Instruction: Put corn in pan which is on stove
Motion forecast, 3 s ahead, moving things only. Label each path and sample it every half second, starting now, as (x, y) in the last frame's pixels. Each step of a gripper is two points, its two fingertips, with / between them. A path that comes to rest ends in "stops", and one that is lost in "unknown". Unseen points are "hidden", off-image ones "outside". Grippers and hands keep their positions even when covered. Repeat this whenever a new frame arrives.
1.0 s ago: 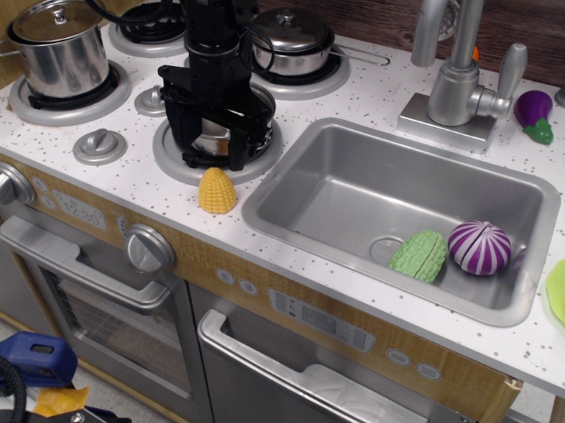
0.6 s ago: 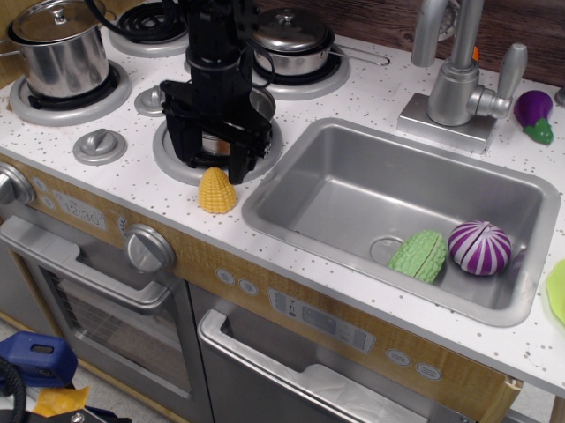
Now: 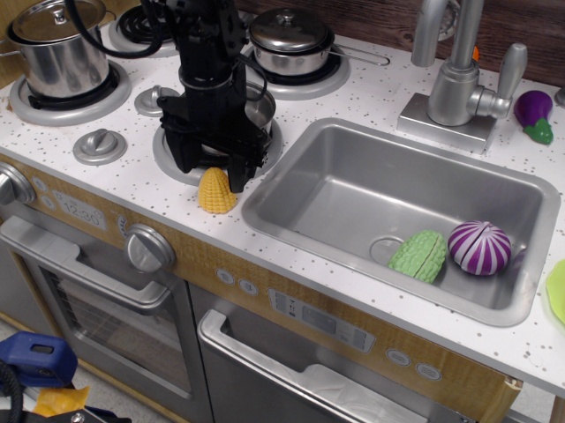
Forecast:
yellow toy corn: (216, 191) (216, 191) (216, 191) (206, 185) (196, 146) (200, 90) (208, 111)
black robot gripper: (185, 171)/(236, 191) (185, 185)/(234, 205) (186, 197)/(232, 215) (183, 191)/(223, 206) (171, 148)/(212, 170) (180, 89)/(213, 114) (173, 75)/(209, 108)

